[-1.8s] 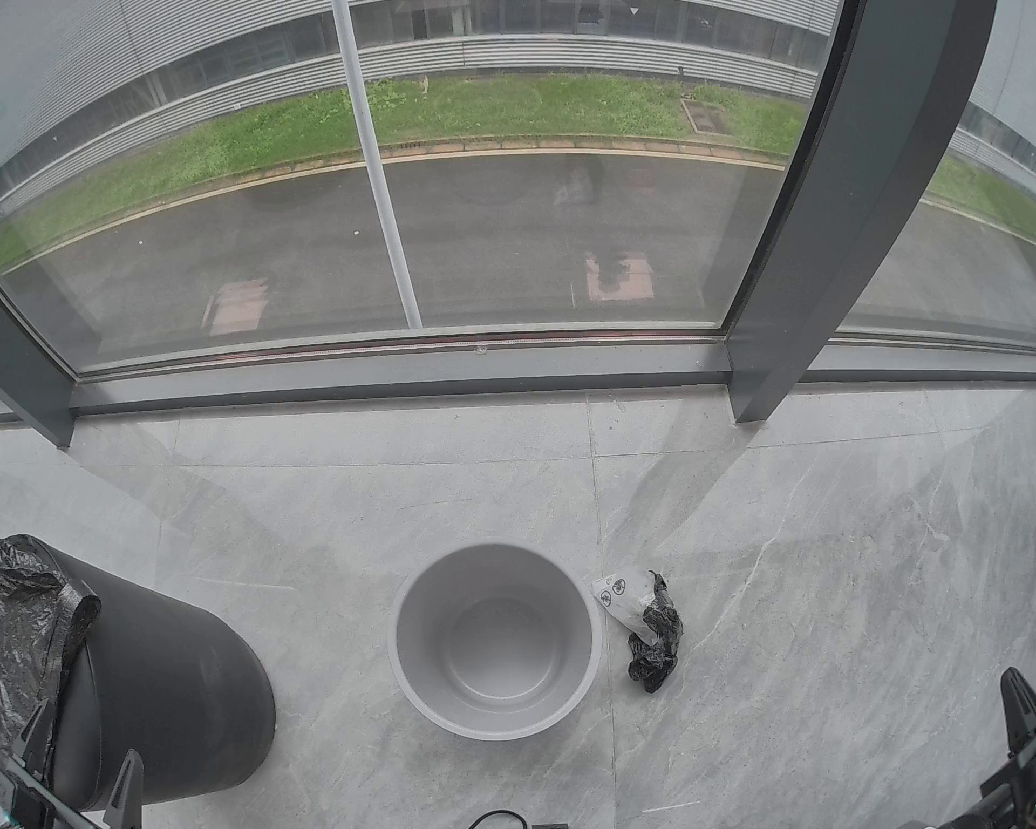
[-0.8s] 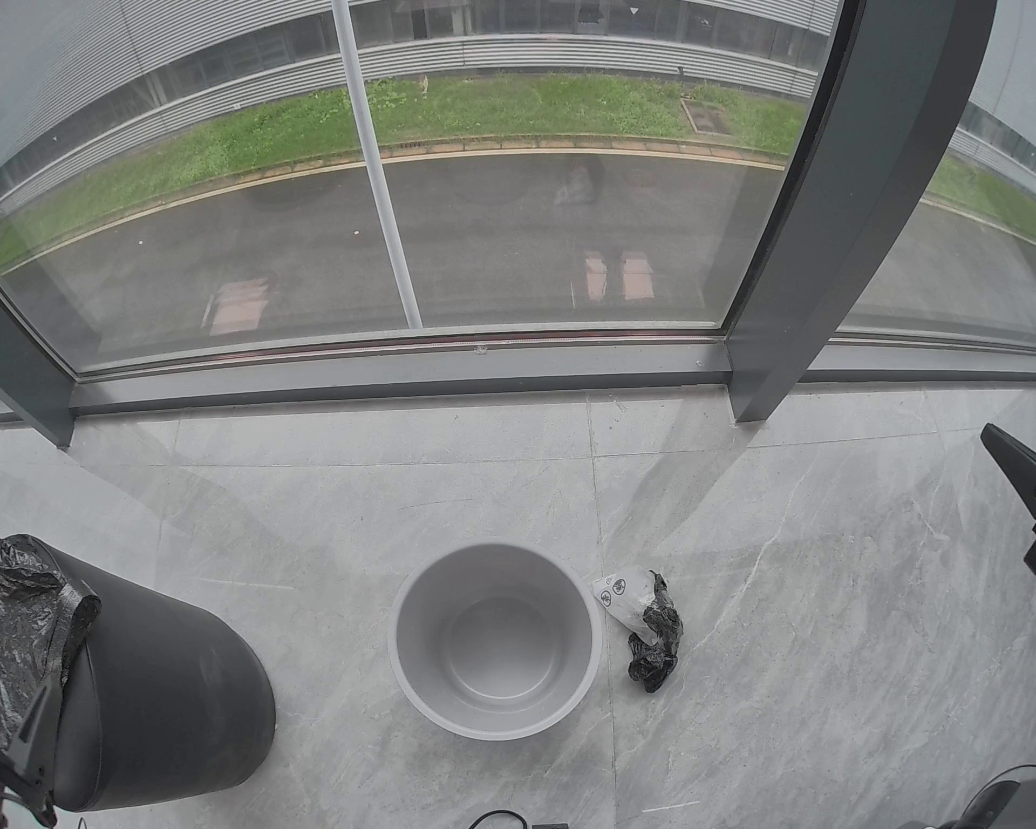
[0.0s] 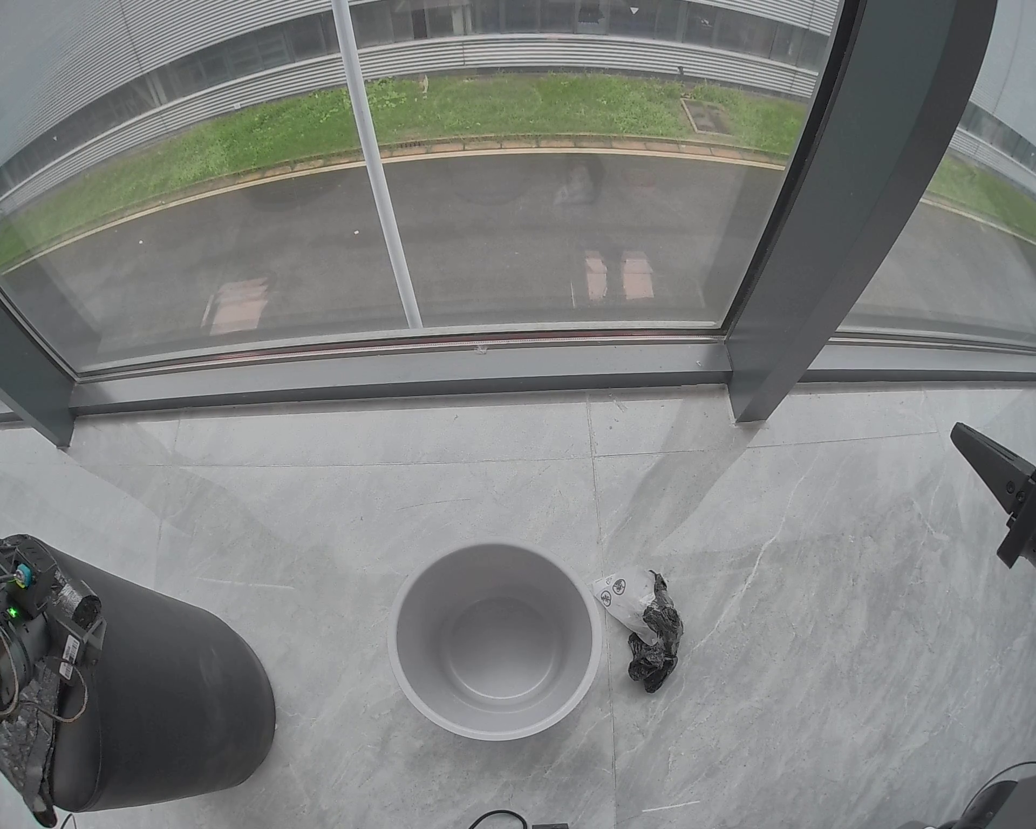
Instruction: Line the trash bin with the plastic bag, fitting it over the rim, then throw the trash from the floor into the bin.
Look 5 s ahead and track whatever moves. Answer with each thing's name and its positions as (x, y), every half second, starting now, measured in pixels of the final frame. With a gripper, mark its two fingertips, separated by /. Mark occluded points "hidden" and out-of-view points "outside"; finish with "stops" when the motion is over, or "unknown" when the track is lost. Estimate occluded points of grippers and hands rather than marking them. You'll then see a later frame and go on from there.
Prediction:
black plastic bag: (29, 656) (29, 656) (29, 656) (28, 658) (27, 661) (26, 664) (36, 615) (133, 521) (343, 413) (345, 386) (347, 359)
robot's left gripper: (28, 556)/(102, 621) (18, 561)/(92, 621) (17, 558)/(89, 612) (18, 547)/(88, 598) (52, 577)/(61, 584) (49, 558)/(52, 560) (66, 460)/(69, 459) (197, 386)/(199, 381) (262, 249)/(264, 241) (299, 198)/(301, 188) (301, 199)/(303, 189)
robot's right gripper: (960, 428)/(961, 428) (955, 432)/(957, 432) (955, 433)/(957, 432) (954, 435)/(955, 435) (953, 436)/(954, 436) (953, 435)/(955, 435) (954, 435)/(955, 435) (932, 449)/(933, 448) (752, 449)/(800, 438) (461, 546)/(579, 479) (366, 667)/(474, 580)

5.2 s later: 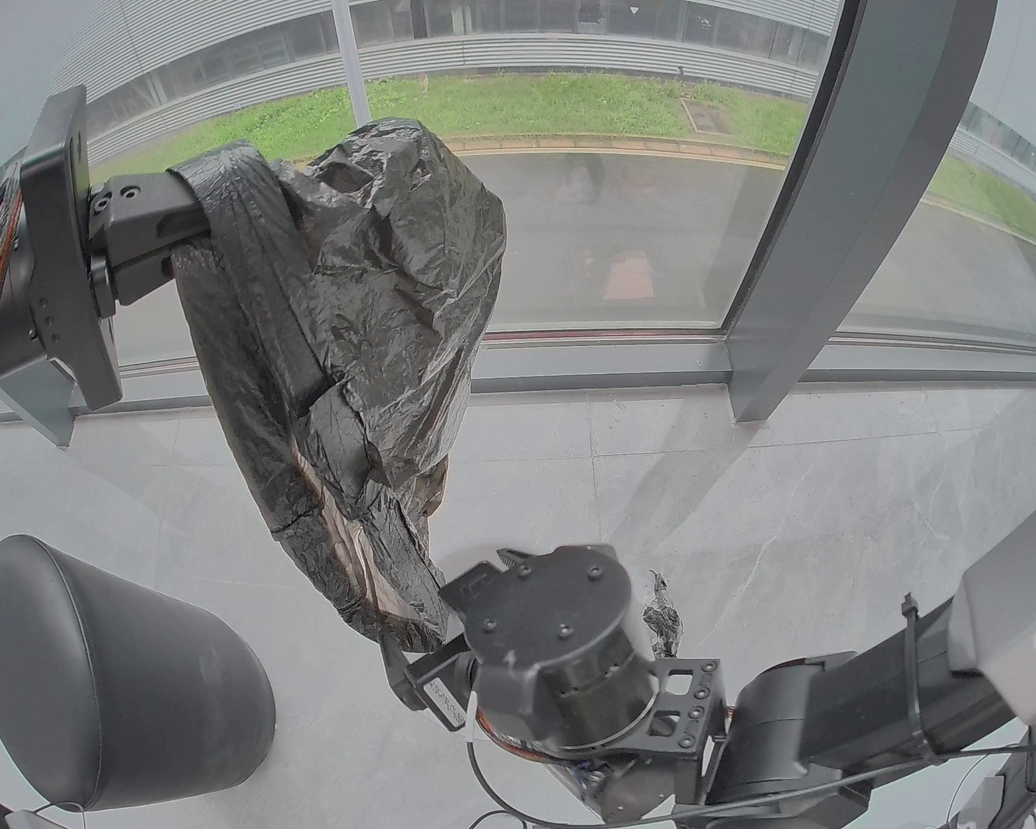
black plastic bag: (348, 348) (331, 337) (329, 351) (359, 425) (403, 526) (448, 627) (466, 646) (460, 633) (469, 638) (489, 663) (499, 670)
robot's left gripper: (300, 201)/(302, 191) (283, 204)/(284, 194) (278, 235)/(278, 225) (280, 330)/(281, 323) (307, 493)/(310, 489) (353, 584)/(356, 582) (386, 564)/(388, 562) (385, 549)/(387, 547) (389, 557)/(392, 556) (418, 619)/(421, 617) (422, 628)/(425, 627)
robot's right gripper: (386, 632)/(498, 558) (359, 575)/(468, 525) (434, 575)/(445, 570) (474, 615)/(479, 613) (550, 693)/(553, 690) (557, 707)/(560, 704) (531, 660)/(534, 658) (498, 636)/(501, 634) (531, 643)/(533, 642) (572, 693)/(575, 692) (597, 701)/(599, 699)

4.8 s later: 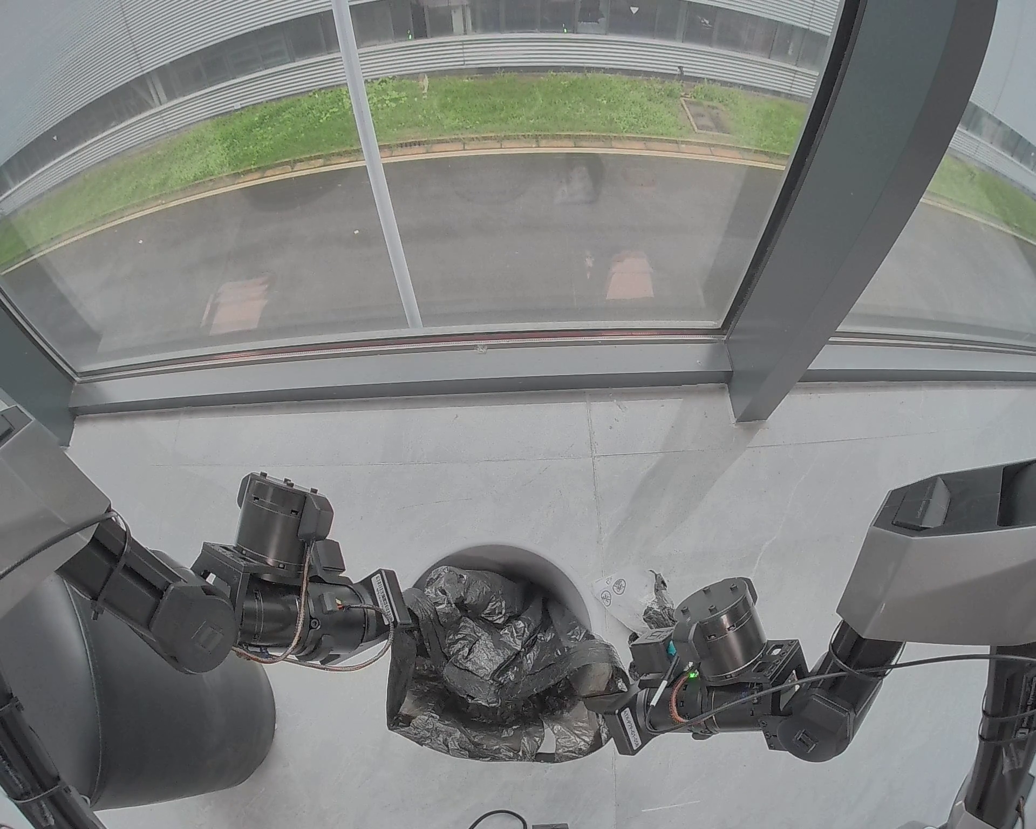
black plastic bag: (499, 670) (501, 668) (501, 666) (497, 663) (495, 660) (495, 657) (495, 656) (495, 654) (495, 651) (498, 642) (502, 632)
robot's left gripper: (422, 626)/(425, 624) (419, 632)/(422, 631) (424, 627)/(427, 625) (424, 624)/(427, 622) (427, 608)/(430, 606) (429, 599)/(432, 598) (429, 600)/(432, 598) (424, 599)/(427, 597) (424, 603)/(427, 601) (424, 601)/(427, 599) (424, 587)/(427, 585)
robot's right gripper: (588, 700)/(591, 698) (599, 695)/(601, 694) (574, 709)/(633, 667) (556, 631)/(628, 584) (463, 654)/(534, 595) (444, 692)/(509, 633) (462, 676)/(526, 623) (478, 648)/(548, 601) (497, 613)/(575, 575) (528, 564)/(608, 534) (545, 521)/(629, 494)

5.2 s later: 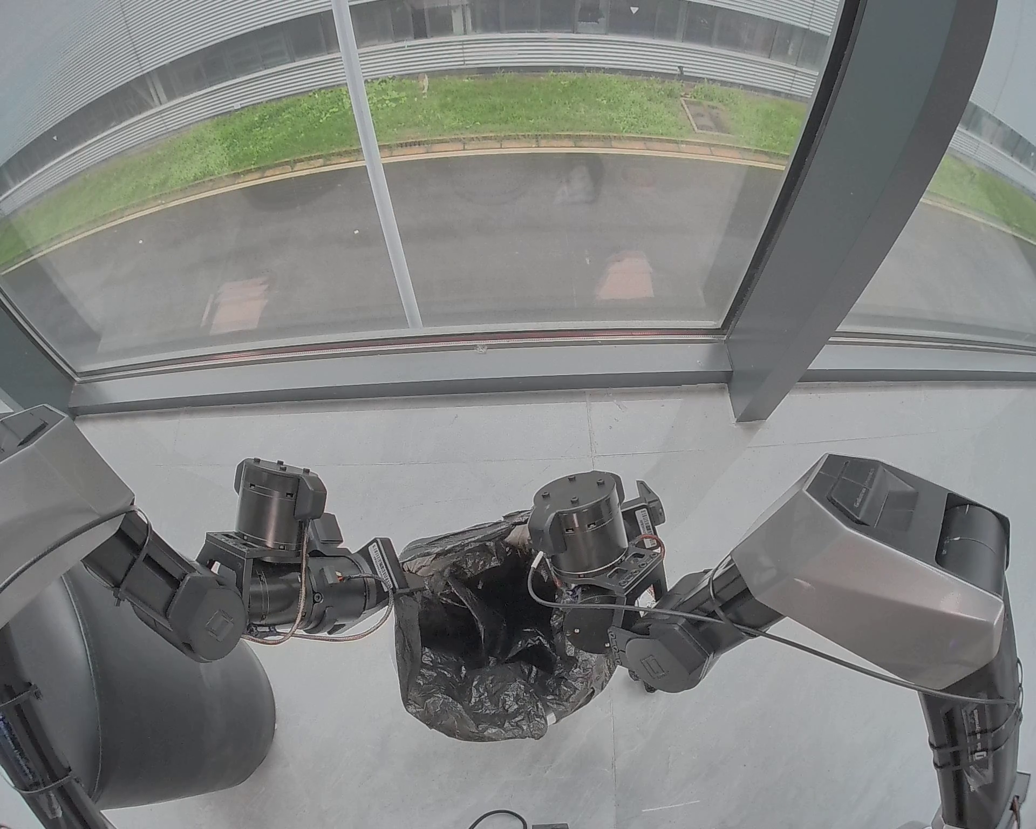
robot's left gripper: (421, 587)/(424, 586) (408, 576)/(411, 574) (407, 572)/(410, 571) (385, 587)/(425, 566) (359, 582)/(413, 553) (347, 587)/(403, 565) (341, 602)/(398, 585) (348, 591)/(404, 572) (344, 597)/(399, 572) (343, 596)/(399, 570) (337, 609)/(393, 584)
robot's right gripper: (553, 514)/(637, 488) (566, 516)/(647, 491) (555, 515)/(636, 492) (550, 521)/(631, 497) (550, 516)/(631, 493) (549, 517)/(630, 495) (549, 518)/(630, 496) (552, 519)/(632, 498) (546, 521)/(626, 498) (539, 513)/(621, 488) (524, 534)/(605, 500)

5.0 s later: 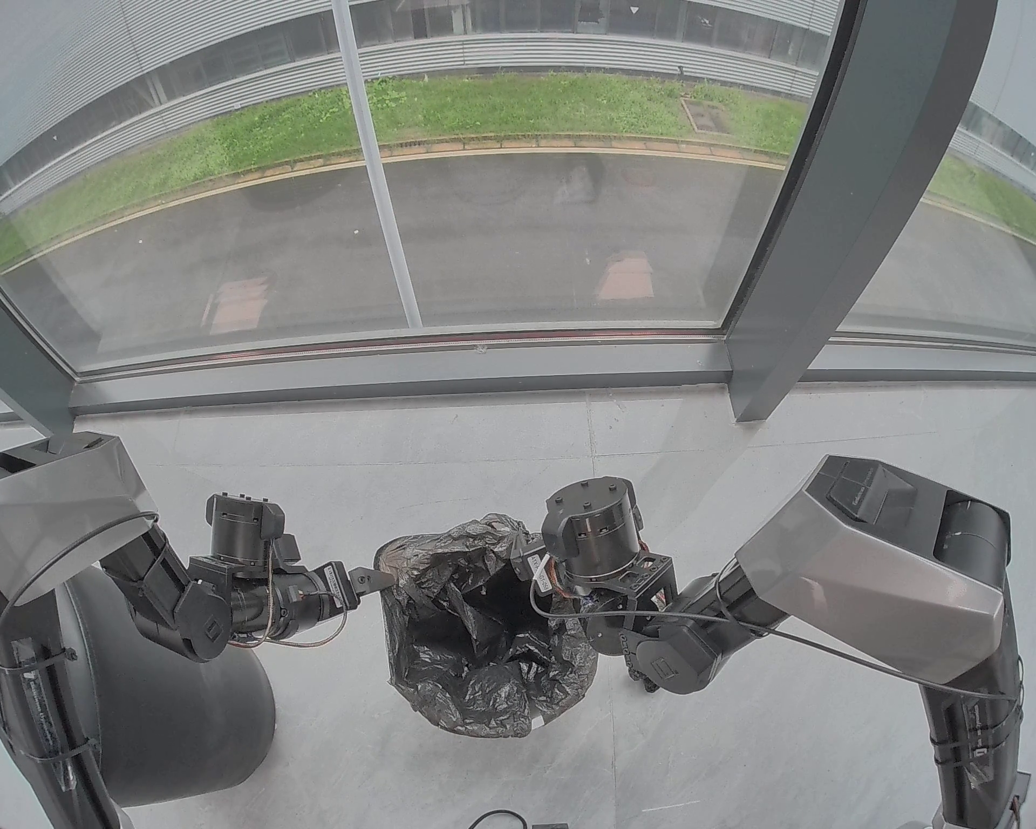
robot's left gripper: (337, 609)/(393, 584) (334, 627)/(395, 609) (329, 629)/(395, 626) (328, 621)/(396, 617) (315, 611)/(385, 608) (314, 617)/(384, 614) (308, 623)/(379, 623) (311, 629)/(381, 629) (312, 626)/(383, 626) (311, 627)/(383, 628) (334, 619)/(337, 619)

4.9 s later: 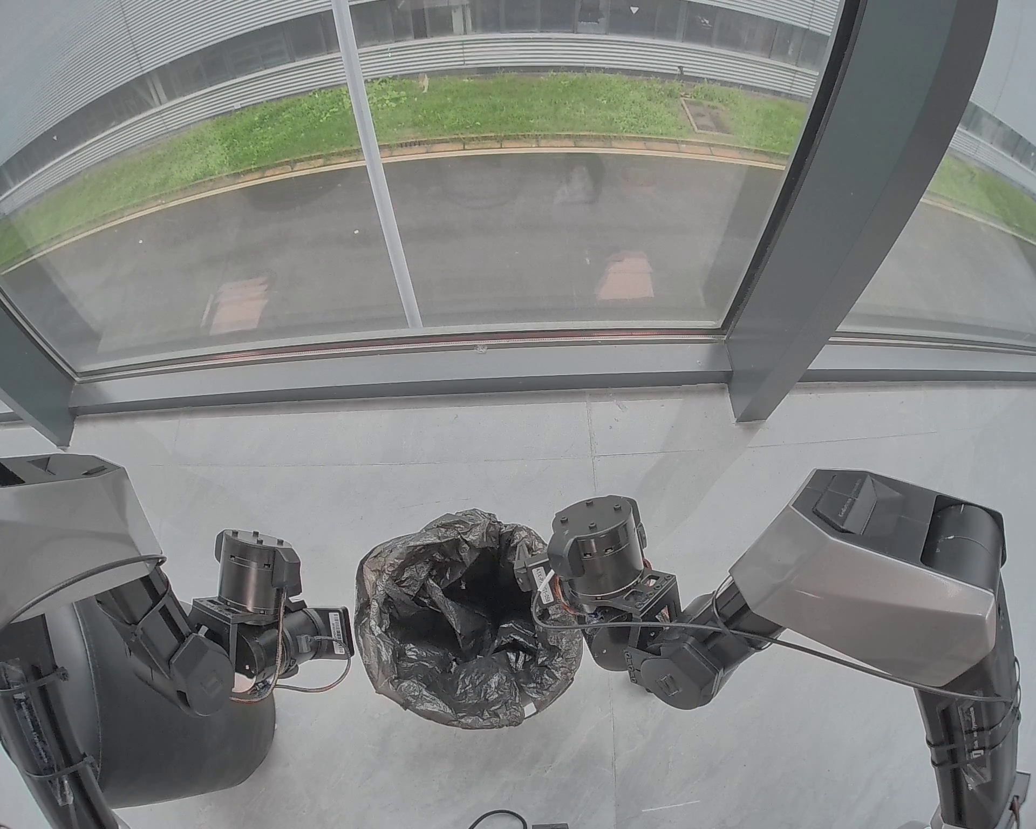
robot's left gripper: (334, 620)/(342, 620) (333, 626)/(337, 626) (343, 620)/(346, 620) (325, 620)/(398, 626) (304, 634)/(378, 638) (285, 638)/(359, 637) (289, 662)/(363, 667) (307, 660)/(378, 665) (307, 647)/(379, 651) (283, 526)/(360, 525) (227, 468)/(296, 454)
robot's right gripper: (527, 544)/(609, 516) (527, 545)/(610, 517) (559, 528)/(643, 502) (619, 487)/(698, 475) (624, 490)/(702, 479) (624, 494)/(701, 482) (625, 495)/(702, 484) (624, 502)/(700, 490) (627, 505)/(703, 493) (628, 505)/(704, 483) (518, 452)/(602, 425)

